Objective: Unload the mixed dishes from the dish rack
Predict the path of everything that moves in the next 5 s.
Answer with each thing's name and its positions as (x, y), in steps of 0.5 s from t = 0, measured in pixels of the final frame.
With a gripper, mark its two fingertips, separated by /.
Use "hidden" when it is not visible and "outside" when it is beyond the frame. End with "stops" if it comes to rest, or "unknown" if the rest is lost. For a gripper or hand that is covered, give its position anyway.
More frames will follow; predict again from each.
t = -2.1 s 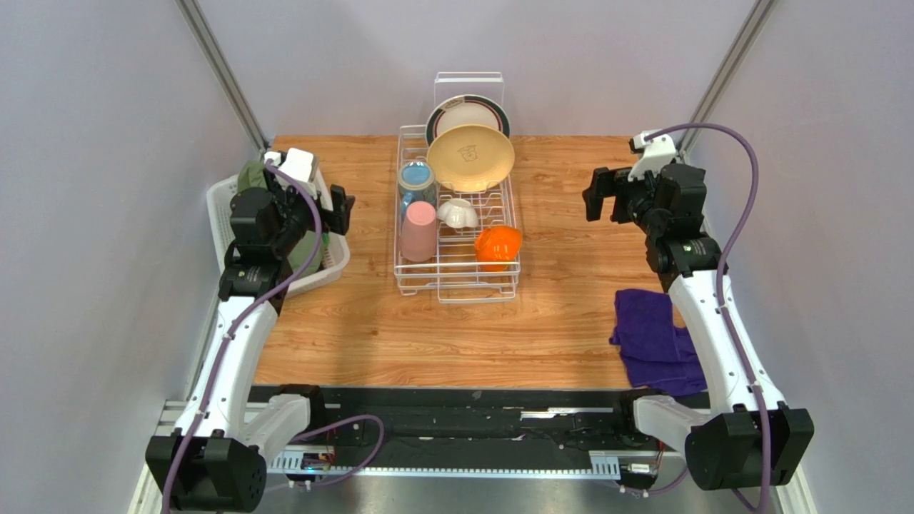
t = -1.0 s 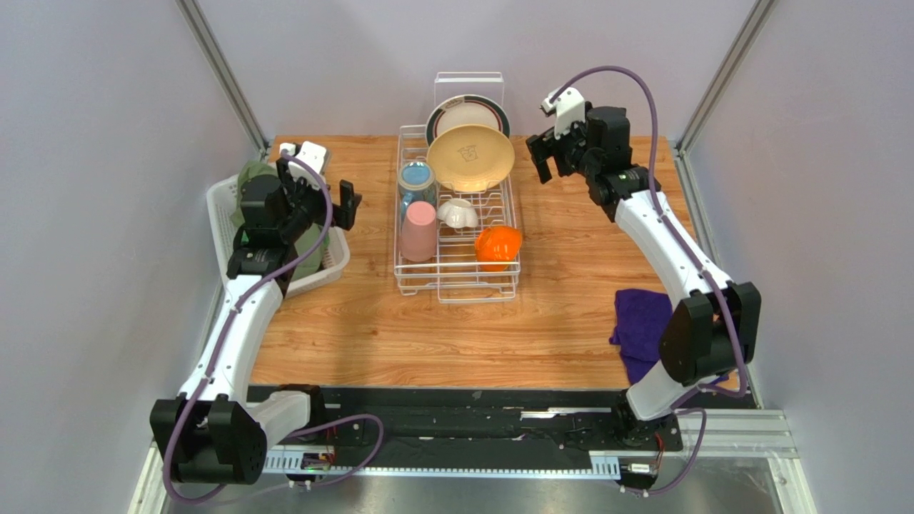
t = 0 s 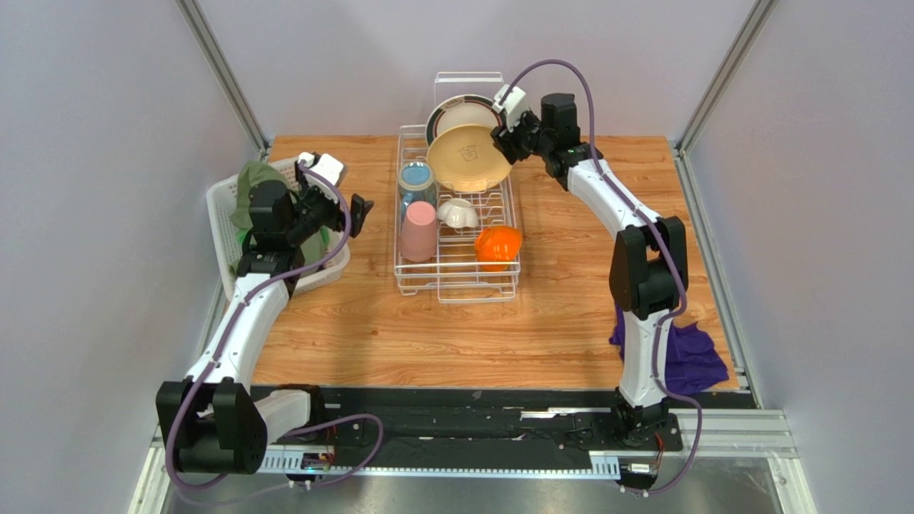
yellow plate: (468, 158) (463, 160) (463, 148) (501, 111) (568, 121) (586, 158) (591, 171) stops
robot's left gripper: (337, 179)/(371, 202) (337, 179)/(371, 203) (337, 178)/(371, 202) (334, 173)/(369, 199) (336, 188)/(370, 212) (344, 204)/(375, 229) stops
robot's right gripper: (496, 145)/(509, 128) (488, 145)/(491, 141) (490, 141)/(493, 137) (519, 101)/(523, 98) (604, 132)/(608, 132) (609, 174)/(613, 175) (613, 186)/(616, 188) (613, 185)/(622, 191) (615, 192)/(627, 200) (588, 153)/(617, 157) (521, 116)/(550, 98)

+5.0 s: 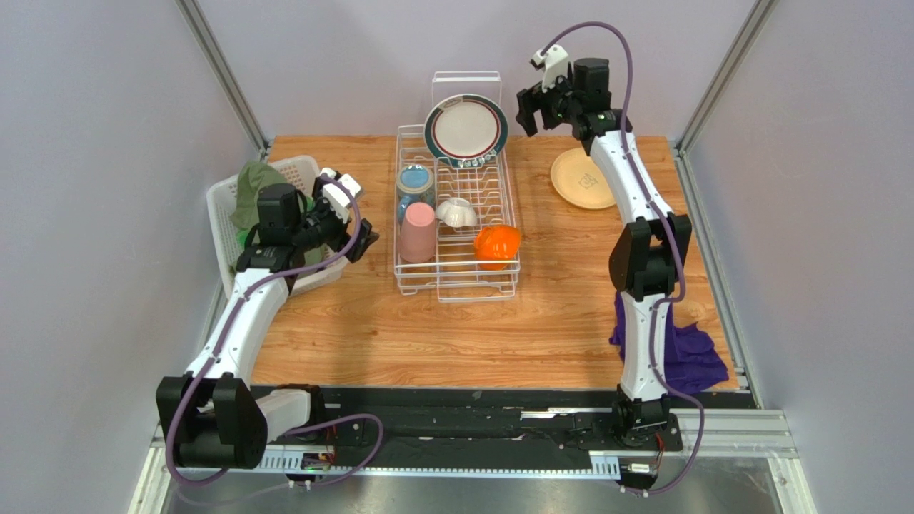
white plate with green rim: (467, 130) (467, 130) (467, 130) (464, 130) (458, 131) (455, 131) (456, 128) (481, 110) (539, 103) (581, 132) (583, 150)
robot's right gripper: (520, 118)/(549, 100) (505, 130)/(529, 109) (489, 130)/(510, 107) (479, 129)/(493, 112) (480, 119)/(483, 116) (478, 119)/(481, 116) (480, 115)/(482, 112) (501, 97)/(503, 95) (569, 85)/(571, 84) (612, 139)/(613, 140) (613, 148)/(614, 149)

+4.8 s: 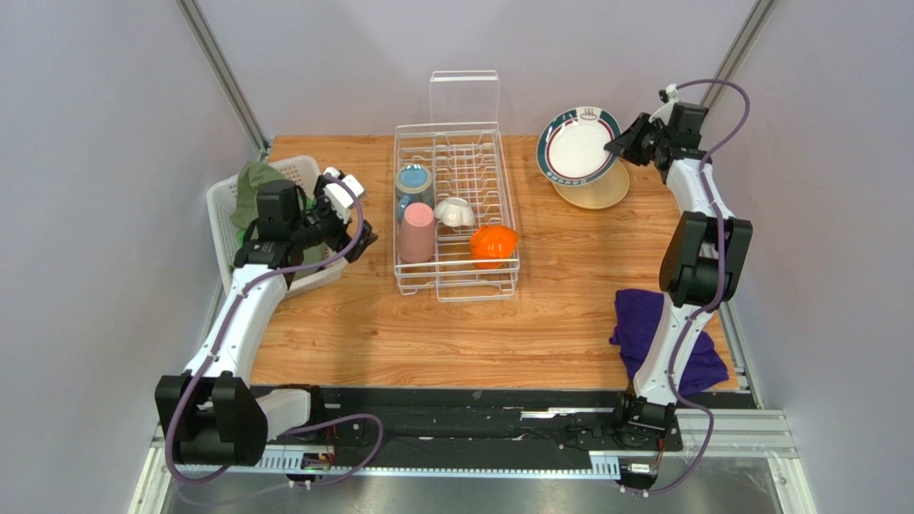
white plate with green rim: (580, 146) (588, 157) (590, 162) (593, 166) (593, 172) (591, 175) (587, 176) stops
orange bowl: (494, 246) (494, 246) (494, 246) (494, 246) (487, 250) (481, 257) stops
robot's right gripper: (609, 146)/(611, 147) (617, 158)/(618, 159) (617, 164)/(618, 165) (623, 166)/(624, 167) (618, 171)/(626, 177) (621, 178)/(632, 185) (618, 174)/(631, 180) (614, 174)/(630, 180) (612, 172)/(632, 178) (607, 171)/(628, 177) (614, 161)/(635, 166)

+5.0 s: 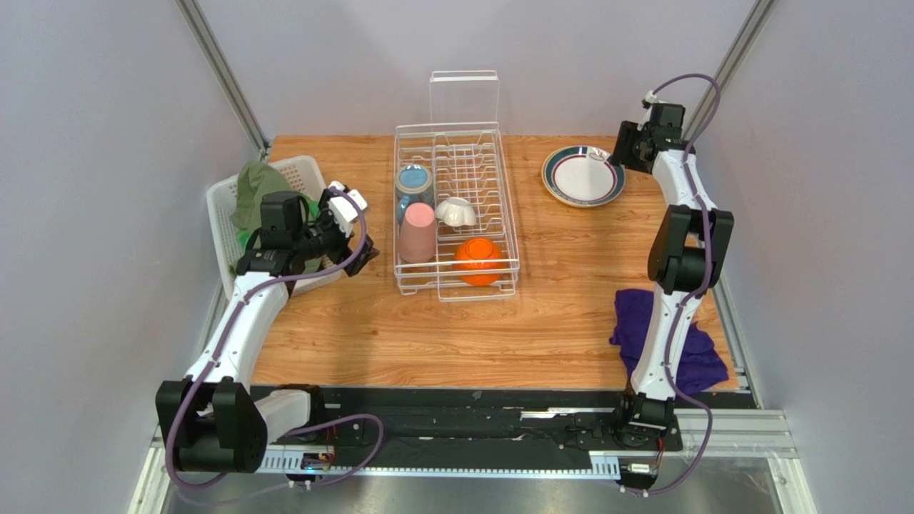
pink cup: (417, 233) (417, 233) (417, 233) (417, 233) (417, 233) (417, 233) (417, 233) (417, 233) (417, 233) (417, 230) (422, 213)
robot's left gripper: (354, 221)/(377, 252) (354, 221)/(378, 251) (354, 225)/(378, 255) (354, 225)/(377, 255) (354, 227)/(378, 256) (361, 209)/(387, 239) (385, 197)/(408, 226) (401, 202)/(422, 231) (410, 213)/(426, 236) (411, 214)/(426, 235) (407, 195)/(424, 216)
robot's right gripper: (614, 162)/(635, 167) (611, 171)/(633, 176) (605, 173)/(627, 177) (606, 173)/(627, 178) (593, 160)/(616, 162) (553, 146)/(588, 142) (550, 154)/(589, 149) (550, 161)/(590, 154) (551, 173)/(590, 166) (549, 180)/(587, 172) (540, 180)/(575, 174)

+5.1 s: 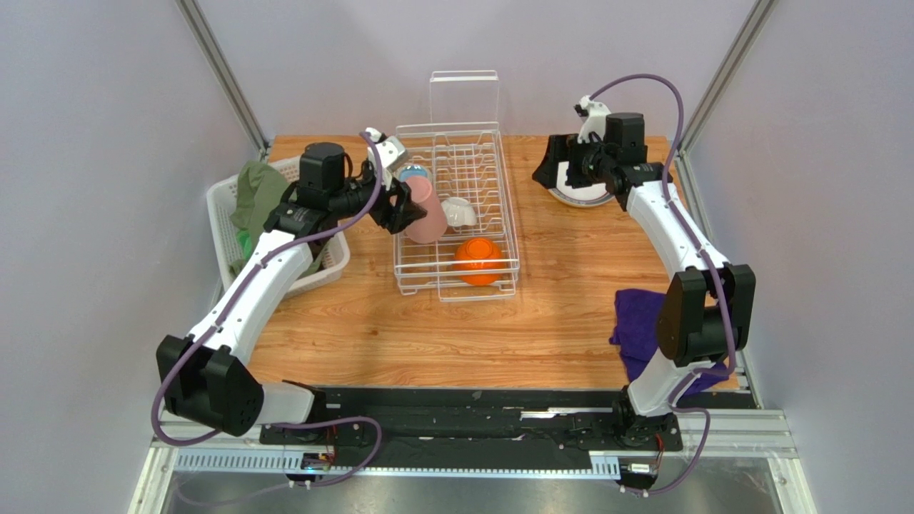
pink cup: (423, 210) (441, 167) (448, 163) (452, 162) (453, 164) (451, 163) (447, 170) (471, 138) (528, 116) (613, 175) (653, 196)
robot's left gripper: (409, 191)/(427, 212) (419, 153)/(436, 167) (423, 153)/(434, 158) (427, 151)/(434, 154) (427, 156)/(433, 158) (425, 158)/(430, 158) (417, 166)/(423, 165) (400, 165)/(413, 166) (388, 165)/(411, 171) (384, 187)/(410, 199) (375, 209)/(401, 226)
robot's right gripper: (535, 175)/(567, 172) (520, 170)/(533, 173) (504, 167)/(508, 168) (479, 170)/(480, 168) (464, 168)/(464, 166) (460, 167)/(460, 167) (463, 169)/(463, 169) (491, 149)/(491, 149) (544, 127)/(545, 127) (632, 179)/(633, 179) (678, 204)/(680, 204)

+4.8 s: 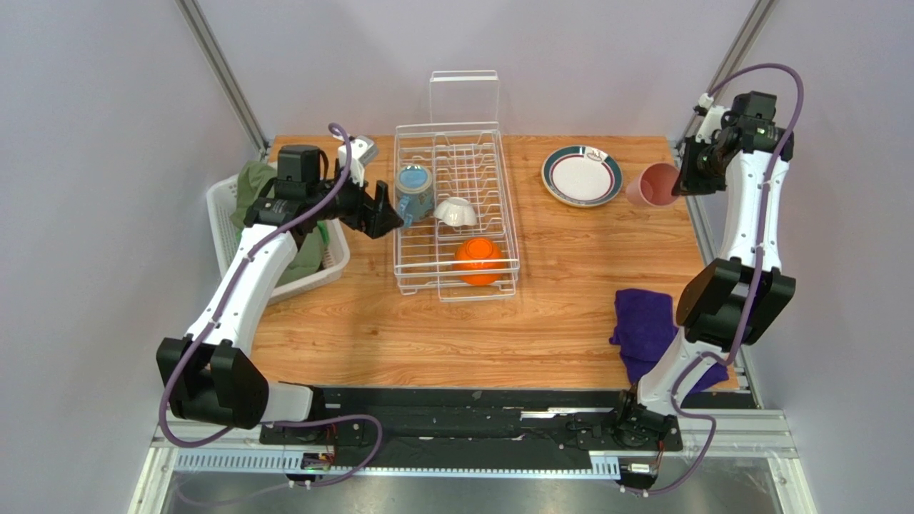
pink cup: (653, 186) (654, 218) (651, 225) stops
robot's left gripper: (377, 205)/(403, 222) (373, 213)/(399, 231) (373, 215)/(399, 234) (374, 216)/(399, 235) (373, 216)/(398, 235) (381, 201)/(409, 222) (384, 198)/(410, 215) (396, 202)/(417, 216) (405, 209)/(419, 219) stops
robot's right gripper: (675, 193)/(676, 193) (676, 221)/(677, 221) (673, 227)/(675, 227) (669, 230)/(677, 230) (665, 215)/(685, 216) (653, 189)/(684, 187) (641, 183)/(673, 179) (636, 195)/(666, 191) (636, 199)/(665, 194) (633, 205)/(662, 201) (630, 210)/(658, 206)

